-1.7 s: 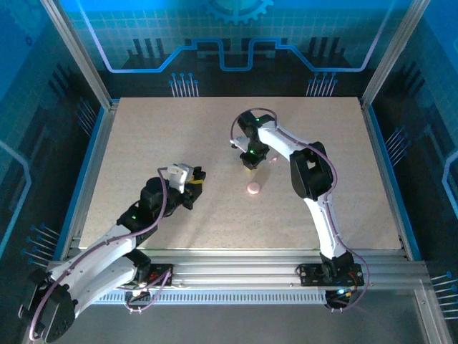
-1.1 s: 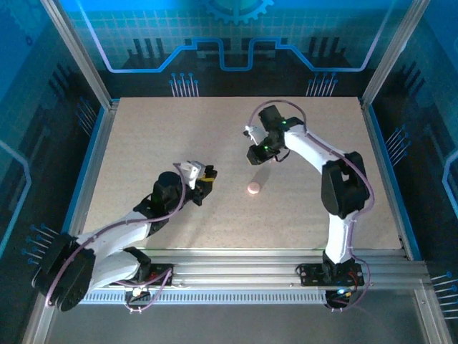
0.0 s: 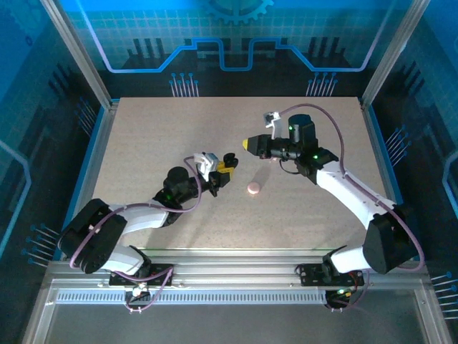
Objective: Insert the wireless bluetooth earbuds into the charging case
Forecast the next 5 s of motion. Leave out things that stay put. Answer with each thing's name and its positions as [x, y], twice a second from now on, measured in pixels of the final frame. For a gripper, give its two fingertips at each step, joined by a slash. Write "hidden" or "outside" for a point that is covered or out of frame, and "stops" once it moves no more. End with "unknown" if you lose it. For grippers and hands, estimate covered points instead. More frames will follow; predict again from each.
black charging case: [230, 161] [230, 156] [227, 152] [227, 151] [227, 152] [227, 152] [217, 147] [190, 147] [170, 153] [160, 161] [155, 163]
black earbud: hidden hidden hidden hidden hidden [234, 188] [224, 192] [220, 194] stops
robot's left gripper: [230, 166]/[232, 168] [229, 161]/[232, 164] [228, 157]/[230, 160] [227, 157]/[230, 159] [228, 157]/[230, 159] [228, 157]/[230, 160] [223, 153]/[226, 155] [192, 151]/[196, 151] [168, 162]/[172, 161] [161, 166]/[165, 165] [157, 167]/[160, 167]
robot's right gripper: [244, 143]/[247, 143] [233, 141]/[235, 140] [230, 143]/[232, 143] [231, 145]/[233, 144] [231, 147]/[234, 146] [230, 149]/[235, 147] [234, 154]/[241, 153] [237, 170]/[247, 173] [220, 186]/[232, 195] [222, 193]/[229, 201] [219, 190]/[225, 197]

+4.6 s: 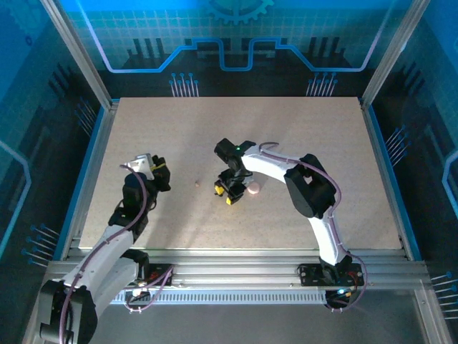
black charging case: [158, 162] [155, 164] [151, 165] [150, 165] [156, 167] [179, 167] [195, 165] [210, 161] [224, 158] stops
black earbud: [220, 194] [219, 194] [218, 195] [218, 195] [223, 193] [233, 178] hidden hidden hidden hidden hidden
robot's left gripper: [160, 166]/[164, 165] [156, 168]/[160, 167] [153, 169]/[156, 168] [152, 170]/[155, 169] [156, 170]/[160, 169] [178, 171]/[181, 172] [211, 170]/[213, 172] [222, 169]/[224, 172] [223, 164]/[226, 167] stops
robot's right gripper: [221, 194]/[228, 202] [219, 191]/[224, 198] [218, 194]/[221, 199] [219, 194]/[222, 197] [223, 192]/[224, 194] [236, 175]/[238, 177] [245, 157]/[247, 159] [242, 146]/[245, 147] [237, 149]/[240, 150] [233, 149]/[236, 150] [230, 152]/[233, 153]

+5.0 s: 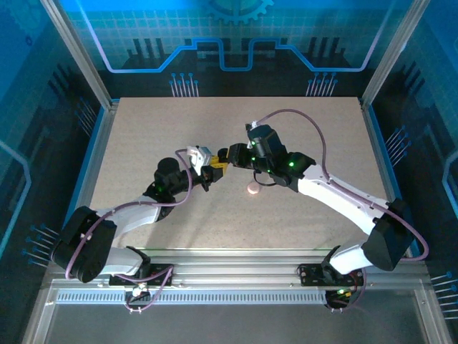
black charging case: [225, 156] [224, 155] [224, 154] [223, 153] [224, 153] [227, 158] [230, 163] [232, 166] [233, 169] [234, 171] [234, 172]
robot's left gripper: [224, 161]/[226, 164] [224, 160]/[226, 163] [224, 160]/[226, 162] [224, 159]/[226, 162] [224, 158]/[226, 161] [227, 163]/[228, 166] [229, 168]/[230, 172] [231, 170]/[232, 174] [232, 173]/[233, 177] stops
robot's right gripper: [230, 152]/[233, 153] [230, 152]/[233, 153] [229, 153]/[233, 153] [226, 152]/[237, 153] [232, 146]/[243, 144] [241, 154]/[251, 145] [244, 173]/[249, 158] [244, 184]/[246, 170] [245, 183]/[248, 164] [242, 183]/[244, 166] [242, 181]/[242, 167]

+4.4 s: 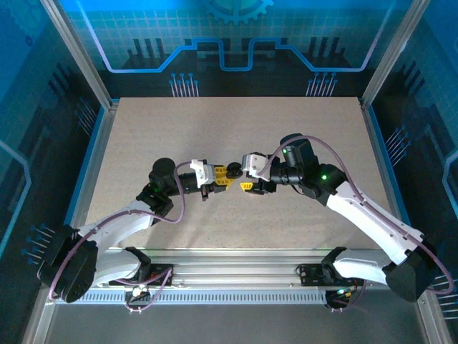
black charging case: [234, 171] [234, 172] [235, 173] [235, 174] [235, 176] [257, 168] [280, 165] [298, 161] [306, 162] [309, 163] [311, 163]
robot's left gripper: [233, 174]/[234, 179] [233, 175]/[234, 179] [233, 174]/[234, 179] [234, 174]/[235, 179] [233, 170]/[236, 183] [228, 163]/[235, 180] [229, 157]/[237, 172] [228, 155]/[237, 168] stops
robot's right gripper: [242, 183]/[245, 165] [241, 181]/[242, 166] [242, 181]/[242, 167] [240, 178]/[240, 169] [242, 176]/[241, 172] [262, 168]/[262, 165] [286, 167]/[287, 164] [302, 162]/[303, 160] [309, 164]/[311, 161] [312, 164]/[314, 162] [311, 163]/[315, 159]

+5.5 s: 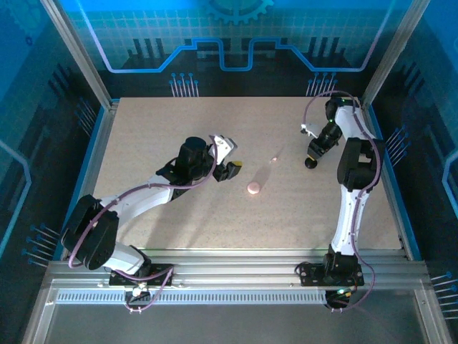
pink charging case: [253, 188] [253, 188] [253, 188] [253, 188] [253, 188] [254, 188] [254, 186] [250, 179] [239, 171] [228, 166] [224, 168]
robot's left gripper: [230, 151]/[240, 163] [212, 153]/[226, 161] [193, 179]/[211, 179] [180, 201]/[197, 196] [175, 200]/[192, 194] [172, 201]/[189, 194] [172, 202]/[188, 195] [179, 188]/[192, 187] [198, 177]/[207, 186] [213, 176]/[221, 188] [219, 170]/[228, 182]
robot's right gripper: [311, 158]/[316, 153] [300, 143]/[309, 137] [265, 167]/[277, 160] [252, 186]/[266, 181] [247, 186]/[262, 181] [247, 190]/[262, 185] [250, 190]/[261, 186] [242, 171]/[254, 169] [234, 163]/[242, 166] [225, 162]/[232, 166] [220, 165]/[228, 168]

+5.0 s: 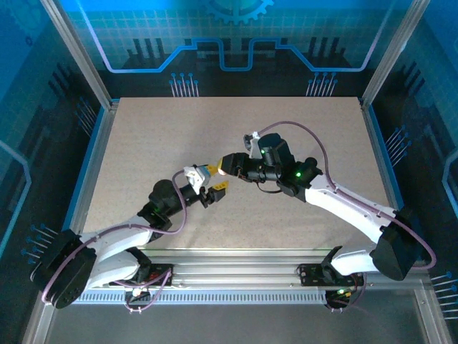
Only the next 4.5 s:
pink charging case: [224, 168] [223, 168] [223, 168] [223, 168] [224, 168] [226, 174] [229, 180] [231, 185] [232, 186] [237, 189]
robot's left gripper: [219, 169]/[228, 181] [221, 164]/[230, 174] [224, 164]/[230, 170] [226, 165]/[229, 168] [224, 165]/[227, 168] [228, 174]/[230, 178] [231, 181]/[232, 186] [232, 185]/[233, 190] [233, 188]/[234, 193] [231, 182]/[234, 198]
robot's right gripper: [220, 165]/[228, 168] [220, 166]/[228, 169] [220, 165]/[228, 168] [220, 164]/[229, 168] [236, 159]/[250, 153] [245, 178]/[256, 159] [247, 197]/[251, 174] [241, 198]/[240, 181] [238, 192]/[237, 185] [241, 190]/[241, 186]

